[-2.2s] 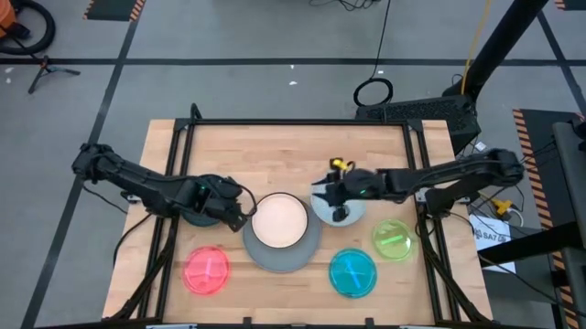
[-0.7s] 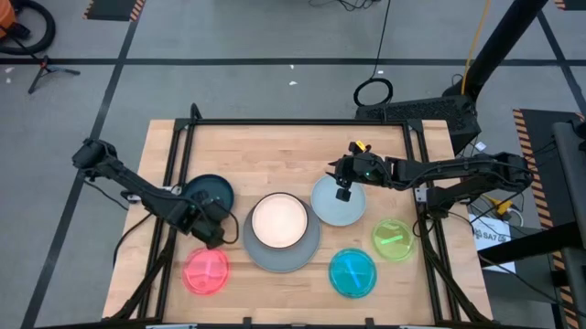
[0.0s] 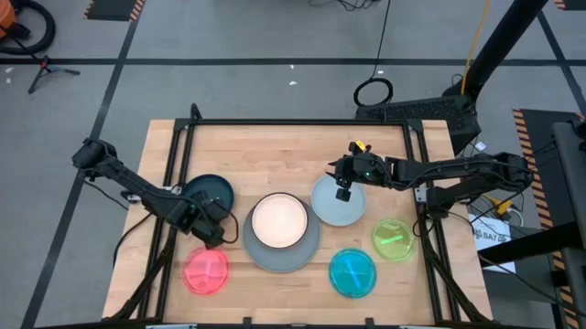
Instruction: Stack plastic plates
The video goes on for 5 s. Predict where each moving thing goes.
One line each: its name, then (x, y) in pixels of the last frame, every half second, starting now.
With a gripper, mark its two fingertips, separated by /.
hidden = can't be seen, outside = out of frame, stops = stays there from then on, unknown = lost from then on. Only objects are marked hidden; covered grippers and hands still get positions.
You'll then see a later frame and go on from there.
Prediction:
dark teal plate: (207, 200) (207, 200) (207, 200) (207, 200) (210, 196) (216, 186) (237, 188) (264, 198) (274, 207) (277, 214) (279, 219)
robot's left gripper: (218, 217)/(220, 221) (219, 216)/(221, 222) (219, 214)/(223, 223) (220, 213)/(224, 223) (223, 216)/(223, 218) (227, 214)/(227, 215) (250, 213)/(250, 214) (267, 229)/(267, 229) (273, 233)/(273, 235) (277, 238)/(277, 240) (277, 238)/(277, 240)

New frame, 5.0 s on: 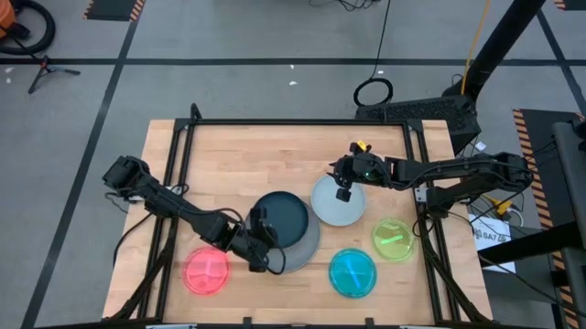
robot's left gripper: (277, 238)/(277, 240) (277, 228)/(277, 230) (262, 203)/(261, 205) (254, 191)/(255, 193) stops
robot's right gripper: (327, 171)/(329, 164) (330, 174)/(333, 168) (339, 167)/(344, 164) (356, 181)/(362, 179) (358, 181)/(364, 178) (355, 179)/(361, 176) (356, 181)/(362, 178) (359, 182)/(367, 178) (355, 183)/(363, 179) (350, 184)/(357, 180) (351, 182)/(354, 181)

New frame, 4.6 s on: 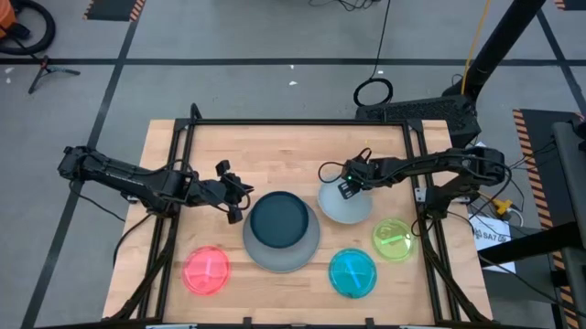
pale blue plate: (345, 198) (332, 193) (335, 179) (310, 191) (296, 206) (288, 214) (280, 218) stops
robot's left gripper: (254, 188)/(254, 190) (254, 188)/(254, 190) (254, 188)/(254, 190) (254, 187)/(255, 189) (254, 186)/(255, 189) (251, 180)/(252, 182) (248, 191)/(249, 193) (249, 200)/(249, 202) stops
robot's right gripper: (349, 184)/(357, 180) (351, 181)/(352, 181) (354, 164)/(355, 164) (332, 166)/(332, 166) (314, 187)/(314, 186) (304, 190)/(306, 189) (303, 190)/(307, 186) (335, 210)/(338, 206) (346, 247)/(346, 241) (338, 250)/(337, 244) (339, 256)/(340, 245)

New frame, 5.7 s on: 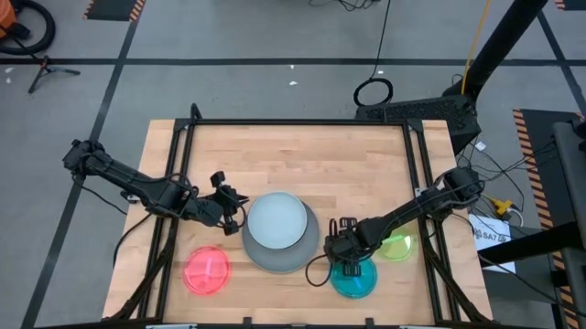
translucent turquoise plate: (353, 272) (349, 273) (346, 271) (332, 255) (309, 229) (294, 209) (288, 212) (282, 215) (277, 218) stops
robot's left gripper: (249, 198)/(249, 200) (249, 198)/(249, 200) (250, 196)/(250, 198) (252, 196)/(253, 198) (254, 191)/(254, 194) (253, 188)/(254, 190) (253, 188)/(253, 190) (239, 197)/(240, 199) (232, 234)/(232, 236) (207, 248)/(209, 256) (206, 240)/(208, 252)
robot's right gripper: (341, 256)/(341, 246) (341, 254)/(341, 250) (343, 251)/(343, 250) (344, 237)/(344, 237) (321, 208)/(321, 208) (309, 191)/(309, 191) (304, 191)/(307, 187) (306, 208)/(307, 202) (308, 211)/(309, 205) (314, 203)/(314, 196) (330, 199)/(331, 191)

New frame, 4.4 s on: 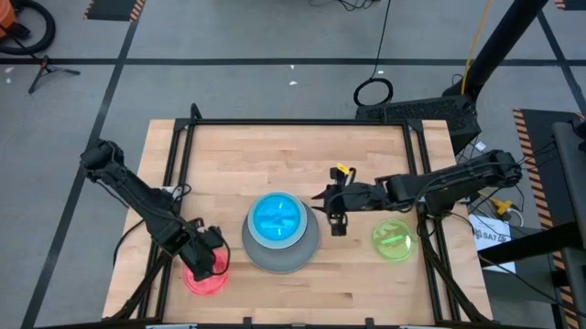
translucent pink plate: (206, 271) (206, 271) (206, 271) (206, 271) (206, 272) (211, 273) (217, 268) (226, 256) (251, 227) (265, 217) (271, 218)
robot's left gripper: (212, 252)/(213, 257) (205, 240)/(207, 252) (208, 241)/(210, 253) (210, 244)/(212, 256) (210, 246)/(211, 253) (211, 249)/(211, 250) (209, 248)/(209, 248) (213, 237)/(213, 237) (233, 216)/(233, 216) (258, 192)/(258, 192) (266, 195)/(266, 196)
robot's right gripper: (312, 205)/(312, 198) (327, 200)/(327, 193) (334, 198)/(334, 191) (334, 198)/(335, 191) stops

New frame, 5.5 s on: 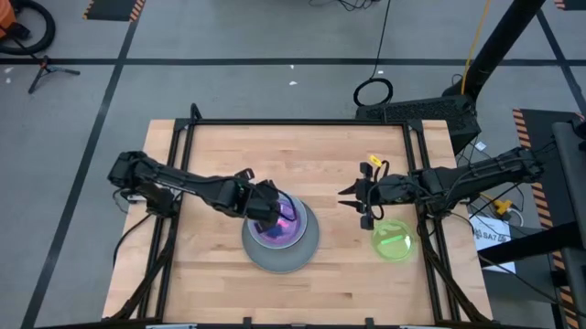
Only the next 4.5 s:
translucent green plate: (394, 239) (394, 239) (394, 239) (394, 239) (394, 239) (394, 239) (394, 239) (390, 235) (370, 218) (328, 196)
robot's left gripper: (265, 195)/(267, 200) (262, 208)/(262, 213) (243, 194)/(244, 199) (252, 212)/(252, 218) stops
robot's right gripper: (339, 201)/(339, 194) (345, 207)/(348, 202) (364, 224)/(367, 222) (350, 219)/(351, 218) (370, 237)/(372, 235) (368, 242)/(375, 235) (369, 242)/(374, 237) (368, 241)/(369, 240) (366, 227)/(367, 227) (323, 217)/(323, 217)

